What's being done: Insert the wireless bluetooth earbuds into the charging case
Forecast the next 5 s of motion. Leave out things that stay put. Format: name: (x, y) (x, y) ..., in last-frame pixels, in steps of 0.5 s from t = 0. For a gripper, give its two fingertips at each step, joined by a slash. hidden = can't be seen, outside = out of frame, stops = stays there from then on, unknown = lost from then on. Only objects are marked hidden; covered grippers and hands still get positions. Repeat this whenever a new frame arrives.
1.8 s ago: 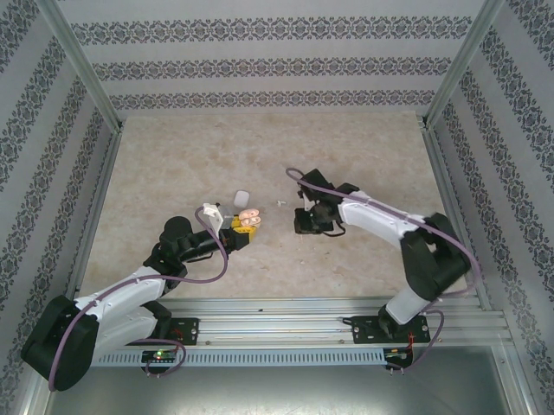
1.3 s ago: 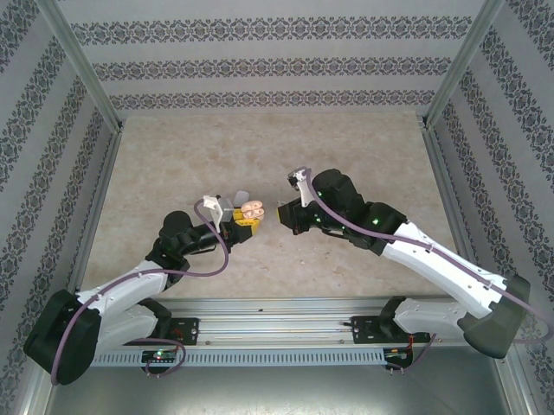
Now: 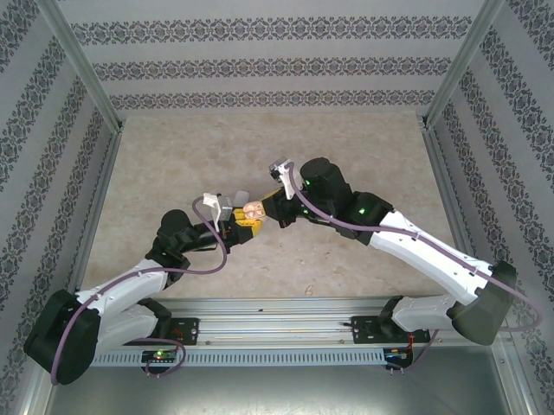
pink earbud: (309, 290) (309, 290) hidden hidden hidden hidden (316, 275) hidden hidden hidden hidden
robot's right gripper: (261, 202)/(263, 201) (289, 230)/(298, 227) (297, 289)/(300, 288) (299, 295)/(301, 294) (307, 293)/(310, 293) (312, 273)/(314, 272) (313, 257)/(321, 255) (329, 274)/(333, 274) (320, 285)/(322, 284) (317, 280)/(318, 280) (298, 241)/(299, 241)

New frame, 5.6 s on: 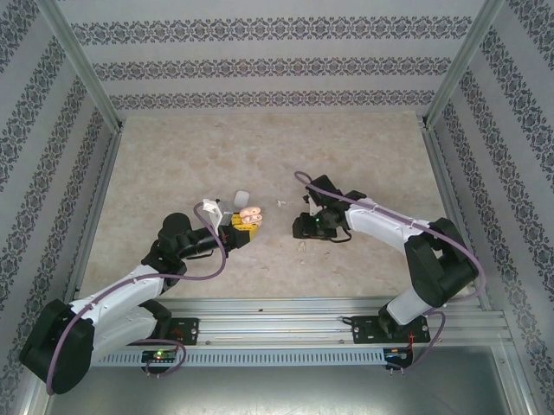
pink charging case: (251, 215) (248, 215) (249, 216) (249, 216) (251, 215) (253, 210) (252, 204) (251, 203) (251, 205) stops
pink earbud: (302, 246) (302, 246) (302, 246) (302, 246) hidden hidden (257, 201) (252, 201) stops
robot's left gripper: (254, 221)/(257, 226) (252, 220)/(255, 226) (252, 221)/(255, 227) (252, 221)/(255, 227) (253, 221)/(255, 226) (257, 214)/(260, 219) (257, 209)/(260, 215) (256, 209)/(259, 214) (256, 210)/(259, 215) (257, 212)/(259, 217) (257, 215)/(260, 220)
robot's right gripper: (297, 234)/(309, 235) (294, 239)/(306, 237) (297, 245)/(306, 243) (299, 246)/(305, 244) (300, 224)/(305, 223) (284, 205)/(290, 202) (260, 203)/(265, 199) (255, 203)/(261, 199) (255, 199)/(261, 196) (255, 204)/(260, 199) (253, 208)/(260, 203)

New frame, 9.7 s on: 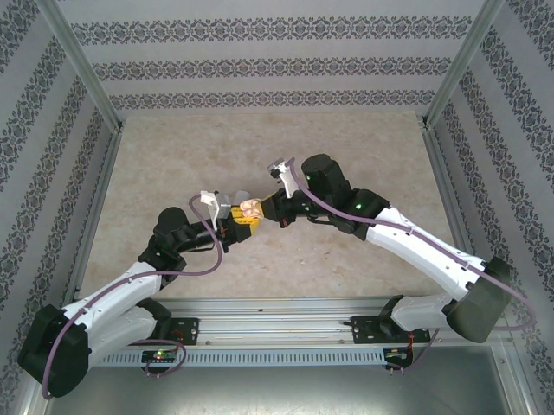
pink charging case: (250, 208) (252, 208) (253, 208) (253, 207) (244, 202) (244, 205) (243, 208) (238, 211) (235, 215) stops
pink earbud: (255, 208) (256, 209) (258, 210) (261, 209) (272, 224) (272, 241) (275, 245) hidden hidden hidden hidden
robot's left gripper: (256, 214)/(259, 220) (258, 217)/(260, 222) (258, 215)/(260, 221) (258, 214)/(259, 220) (246, 206)/(249, 212) (247, 210)/(250, 216) (247, 213)/(251, 218) (244, 216)/(247, 221) (239, 219)/(242, 225) stops
robot's right gripper: (258, 206)/(260, 205) (261, 209)/(261, 209) (261, 211)/(262, 210) (265, 212)/(265, 211) (280, 216)/(280, 216) (275, 245)/(275, 245) (280, 240)/(287, 242) (265, 244)/(275, 238) (268, 251)/(275, 243) stops

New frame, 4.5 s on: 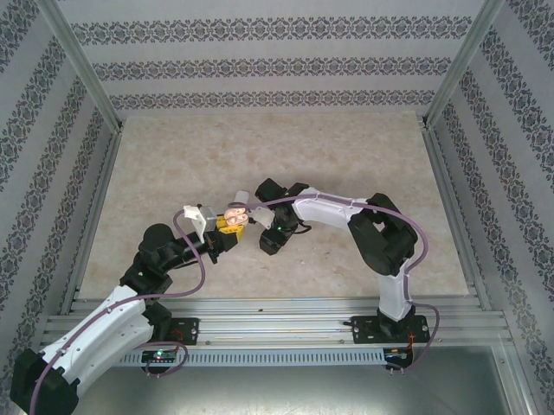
pink earbud: hidden hidden hidden hidden hidden (280, 204) hidden hidden hidden (246, 205) (245, 204)
robot's right gripper: (268, 250)/(275, 241) (269, 250)/(275, 242) (270, 250)/(276, 242) (272, 249)/(277, 242) (279, 242)/(283, 239) (283, 198)/(288, 195) (249, 232)/(253, 228) (250, 221)/(253, 218) (250, 213)/(253, 210) (248, 202)/(251, 199) (249, 202)/(252, 199)

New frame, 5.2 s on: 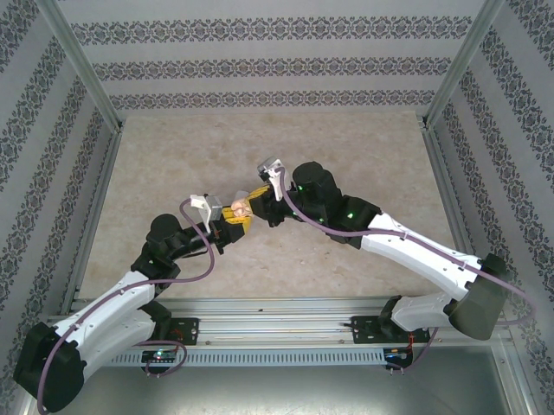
robot's right gripper: (248, 200)/(251, 197) (247, 201)/(250, 198) (249, 202)/(252, 200) (247, 204)/(251, 201) (246, 204)/(249, 201) (243, 205)/(245, 202) (246, 205)/(249, 202) (248, 204)/(251, 201) (250, 207)/(253, 204) (250, 210)/(252, 207) (248, 212)/(254, 207)

